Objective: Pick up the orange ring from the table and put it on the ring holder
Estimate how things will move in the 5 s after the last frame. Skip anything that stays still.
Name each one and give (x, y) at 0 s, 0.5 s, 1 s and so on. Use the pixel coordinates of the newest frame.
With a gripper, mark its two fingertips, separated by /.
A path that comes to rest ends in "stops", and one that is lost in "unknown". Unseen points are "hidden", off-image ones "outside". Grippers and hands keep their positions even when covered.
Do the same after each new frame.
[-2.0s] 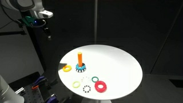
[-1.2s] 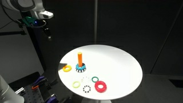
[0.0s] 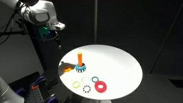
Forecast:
gripper: (60, 48)/(57, 44) (64, 53)/(61, 48) (64, 54)/(62, 50) (64, 55)/(62, 51) (66, 59)/(64, 54) (69, 63)/(66, 58) (70, 67)/(67, 62) (71, 71)/(68, 66) (70, 72)/(67, 67) (70, 73)/(67, 69) (70, 72)/(68, 70)

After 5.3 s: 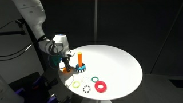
orange ring: (67, 70) (68, 69) (69, 66) (70, 59) (71, 52) (74, 46) (77, 45) (79, 47) (79, 50) (79, 51) (79, 52)
gripper: (69, 72)/(68, 71) (69, 71)/(69, 70) (70, 67)/(70, 66) (71, 60)/(70, 60) (72, 53)/(72, 52) (75, 46)/(75, 46) (78, 45)/(78, 45) (80, 47)/(79, 47) (80, 51)/(80, 51) (80, 52)/(80, 52) (80, 53)/(80, 52)

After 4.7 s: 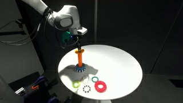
orange ring: (79, 51) (79, 52) (79, 52) (79, 52) (79, 52) (81, 52) (81, 53) (81, 54) (81, 62) (81, 65) (81, 65)
gripper: (80, 52)/(80, 52) (80, 53)/(80, 52) (80, 53)/(80, 53) (79, 54)/(79, 53) (80, 54)/(80, 53) (82, 53)/(82, 53) (81, 55)/(81, 54) (81, 55)/(81, 55) (81, 57)/(81, 54) (81, 58)/(80, 52) (77, 57)/(75, 51)

